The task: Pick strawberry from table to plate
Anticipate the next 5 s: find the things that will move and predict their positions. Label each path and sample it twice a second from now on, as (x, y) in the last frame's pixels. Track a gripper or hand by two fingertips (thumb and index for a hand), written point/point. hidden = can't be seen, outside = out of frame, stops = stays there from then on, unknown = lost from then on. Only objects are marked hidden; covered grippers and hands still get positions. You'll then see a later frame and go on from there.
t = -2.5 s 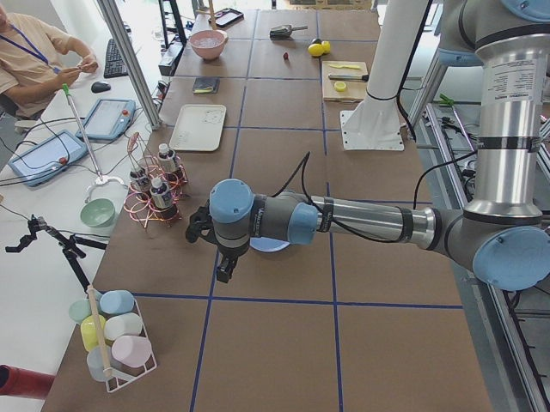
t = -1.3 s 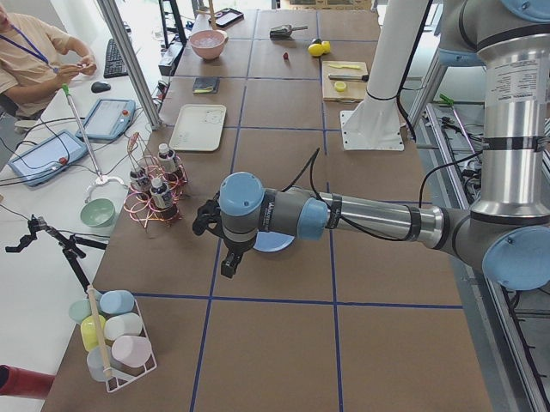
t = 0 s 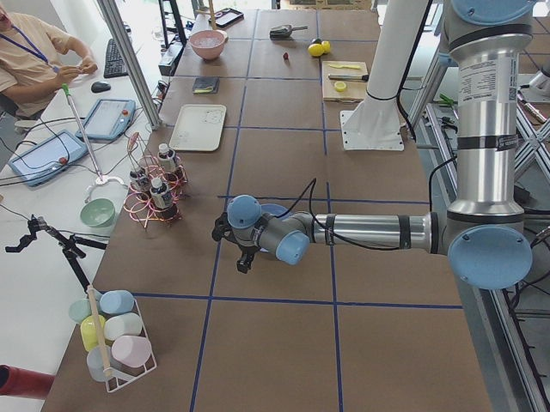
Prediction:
blue plate: (270, 227) (270, 227) (270, 227) (270, 217) (271, 202) (270, 154) (270, 124) (274, 124) (278, 125) stops
human hand on the right: (81, 64)/(84, 70) (79, 64)/(82, 69) (80, 64)/(82, 69) (80, 64)/(82, 70) (79, 64)/(83, 71) (80, 67)/(83, 73) (79, 68)/(82, 74) (76, 66)/(78, 73) (73, 65)/(75, 71) stops
robot's left gripper: (249, 267)/(260, 243) (253, 263)/(263, 242) (256, 259)/(265, 242) (261, 249)/(261, 248) (261, 224)/(262, 223) (258, 182)/(258, 181) (269, 139)/(269, 138) (279, 129)/(279, 128) (282, 138)/(282, 137) (283, 141)/(283, 140) (283, 143)/(283, 142)

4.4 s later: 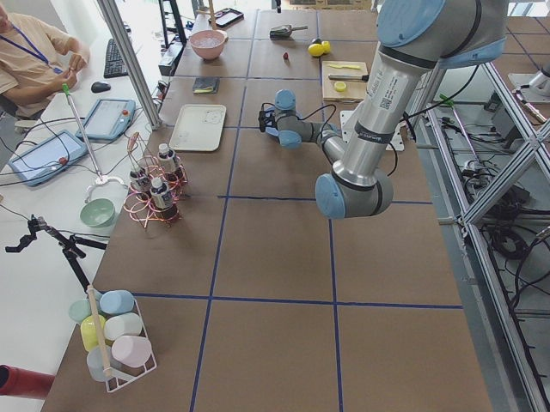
human hand on the right: (70, 64)/(72, 70) (72, 64)/(73, 71) (73, 65)/(74, 72) (74, 66)/(75, 73) (74, 66)/(74, 72) (74, 66)/(74, 71) (75, 65)/(73, 71) (72, 62)/(70, 65) (69, 59)/(65, 58) (67, 56)/(62, 53) (67, 56)/(62, 53)
robot's left gripper: (283, 140)/(283, 140) (283, 143)/(283, 142) (282, 142)/(282, 140) (279, 137)/(279, 122) (275, 129)/(275, 111) (274, 127)/(275, 109) (274, 127)/(275, 108) (274, 127)/(275, 108) (274, 127)/(275, 108) (277, 127)/(277, 108) (276, 138)/(276, 117)
robot's right gripper: (280, 16)/(279, 11) (280, 16)/(279, 12) (280, 17)/(279, 12) (280, 21)/(278, 17) (278, 40)/(277, 34) (282, 56)/(281, 49) (286, 63)/(285, 55) (286, 63)/(285, 59) (285, 62)/(285, 60) (279, 65)/(280, 63) (276, 84)/(278, 83)

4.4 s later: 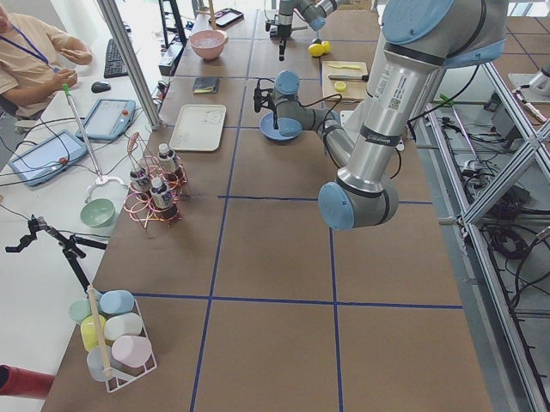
red strawberry: (281, 58) hidden hidden hidden hidden hidden hidden hidden (281, 125) stops
human hand on the right: (67, 56)/(62, 52) (67, 56)/(62, 53) (68, 56)/(62, 53) (68, 56)/(62, 54) (69, 56)/(63, 55) (72, 59)/(67, 60) (76, 62)/(72, 65) (79, 65)/(77, 71) (80, 67)/(79, 73) (78, 67)/(79, 75) (75, 67)/(78, 75)
robot's left gripper: (275, 126)/(275, 107) (278, 134)/(279, 114) (270, 153)/(272, 132) (264, 169)/(270, 148) (264, 170)/(270, 148) (264, 169)/(269, 148) (263, 168)/(269, 147) (260, 177)/(267, 155) (242, 208)/(256, 188) (228, 236)/(246, 214) (221, 234)/(237, 210)
robot's right gripper: (282, 63)/(282, 60) (275, 78)/(277, 77) (277, 102)/(280, 100) (275, 120)/(278, 118) (278, 129)/(282, 126) (279, 130)/(282, 127) (275, 129)/(284, 122) (273, 105)/(282, 100) (272, 66)/(280, 61) (271, 31)/(275, 26) (285, 13)/(285, 7)

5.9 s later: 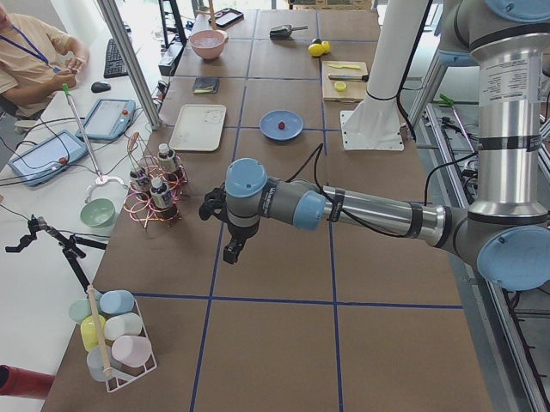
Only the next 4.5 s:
human hand on the right: (69, 62)/(68, 69) (70, 62)/(70, 69) (72, 63)/(72, 70) (73, 64)/(73, 71) (74, 65)/(74, 72) (75, 66)/(76, 73) (76, 67)/(78, 74) (76, 68)/(79, 75) stops
robot's left gripper: (234, 259)/(249, 235) (236, 260)/(251, 235) (242, 265)/(257, 240) (240, 265)/(256, 240) (243, 276)/(257, 250) (253, 283)/(265, 256) (267, 283)/(274, 254) (265, 281)/(272, 251) (261, 279)/(269, 250) (255, 277)/(264, 248)

